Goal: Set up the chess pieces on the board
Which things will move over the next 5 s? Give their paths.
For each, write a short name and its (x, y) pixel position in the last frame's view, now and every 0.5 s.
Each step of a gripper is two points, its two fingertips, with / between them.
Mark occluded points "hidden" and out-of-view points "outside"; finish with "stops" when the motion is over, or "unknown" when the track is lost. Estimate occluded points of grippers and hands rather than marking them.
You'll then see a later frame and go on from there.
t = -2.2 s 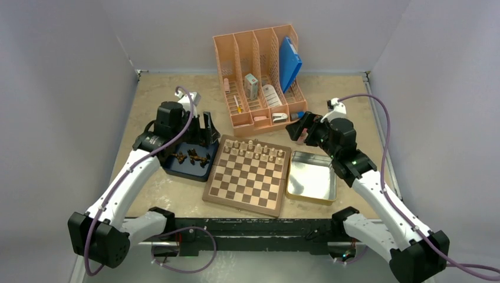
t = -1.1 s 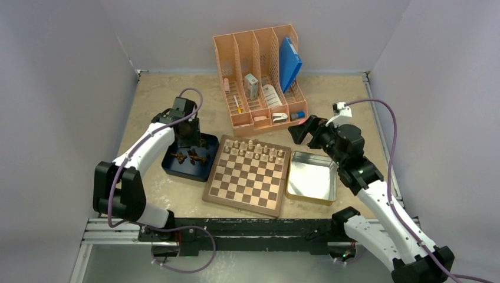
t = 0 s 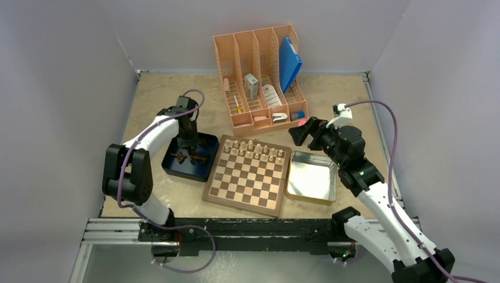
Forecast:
dark chess piece: (190, 146) (192, 141) (207, 151) (230, 173) (234, 185) (238, 195) stops
robot's left gripper: (192, 149)/(195, 148) (192, 143)/(195, 143) (204, 145)/(207, 145) (227, 168)/(230, 169) (234, 191)/(236, 192) (237, 191)/(240, 192) (237, 192)/(240, 193) (235, 191)/(243, 194) (228, 178)/(243, 183) (202, 142)/(214, 142) (185, 135)/(194, 133)

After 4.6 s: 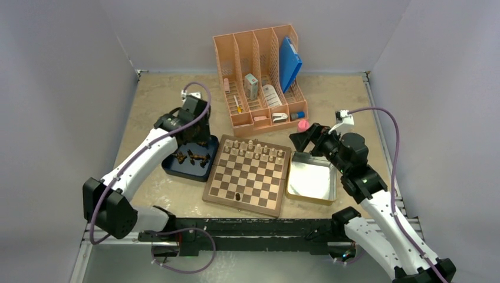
dark chess piece: (191, 152) (191, 152) (191, 152) (191, 152) (191, 152) (198, 149) (205, 156) (218, 177) (227, 191) (229, 194) (230, 194)
robot's left gripper: (194, 137)/(206, 136) (185, 138)/(192, 137) (186, 148)/(192, 147) (186, 149)/(191, 148) (187, 150)/(190, 150) (194, 146)/(196, 145) (204, 152)/(206, 152) (217, 175)/(220, 175) (226, 191)/(228, 191) stops

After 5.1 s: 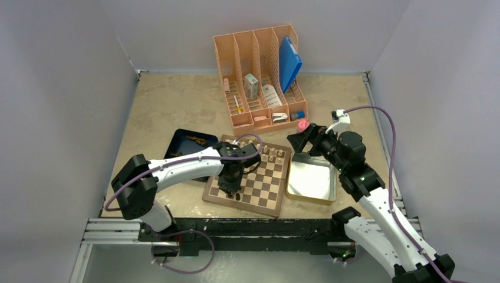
dark chess piece: (200, 141) (200, 141) (200, 141) hidden (200, 141) (200, 141) (200, 141) (200, 141) (201, 141) (200, 142) (210, 155)
robot's left gripper: (228, 191)/(231, 192) (226, 190)/(234, 192) (225, 175)/(240, 178) (210, 146)/(224, 146) (197, 135)/(203, 134) (201, 138)/(207, 137) (202, 140)/(208, 140) (204, 142)/(207, 142) (203, 143)/(206, 142) (199, 141)/(202, 141) (209, 152)/(212, 152)

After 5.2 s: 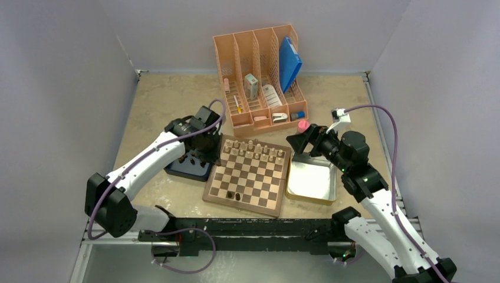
dark chess piece: (216, 163) (216, 187) (215, 189) stops
robot's left gripper: (216, 162)/(219, 162) (215, 185)/(218, 186) (213, 189)/(216, 189) (213, 189)/(216, 189) (212, 189)/(217, 189) (210, 189)/(219, 189) (209, 170)/(224, 170) (190, 148)/(200, 146) (185, 149)/(191, 147) (189, 156)/(195, 155) (190, 157)/(194, 156)

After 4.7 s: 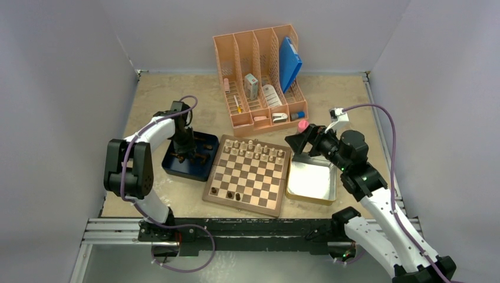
dark chess pawn: (192, 162) (192, 162) (192, 162) (195, 159) (199, 156) (208, 157) (217, 177) (217, 183) stops
robot's left gripper: (190, 157)/(194, 156) (190, 157)/(194, 157) (190, 159)/(193, 158) (190, 160)/(192, 159) (197, 152)/(199, 151) (210, 155)/(212, 155) (219, 173)/(221, 174) (218, 180)/(220, 181) (216, 181)/(219, 181) (215, 180)/(220, 181) (217, 170)/(223, 171)

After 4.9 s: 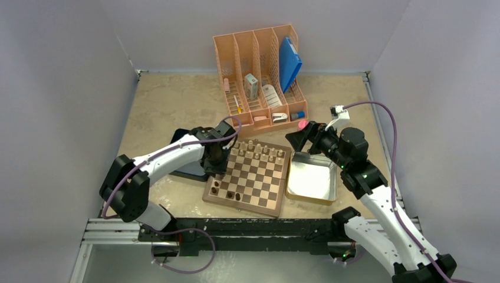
dark chess piece: hidden hidden (204, 163) (204, 163) (204, 163) (203, 158) (201, 153) (208, 151) (217, 149) (220, 151) (223, 153)
robot's left gripper: (216, 176)/(223, 177) (207, 156)/(213, 156) (198, 150)/(203, 150) (200, 158)/(204, 158) (201, 163)/(203, 163) (200, 162)/(203, 161) (199, 152)/(202, 152) (206, 152)/(208, 152) (215, 149)/(217, 149) (219, 153)/(221, 153) (221, 154)/(223, 154)
robot's right gripper: (287, 134)/(305, 134) (287, 134)/(304, 134) (287, 134)/(304, 133) (287, 134)/(304, 133) (287, 134)/(304, 133) (287, 134)/(304, 133) (287, 134)/(304, 133) (282, 138)/(295, 137) (259, 148)/(266, 148) (235, 144)/(240, 144) (228, 147)/(232, 147)

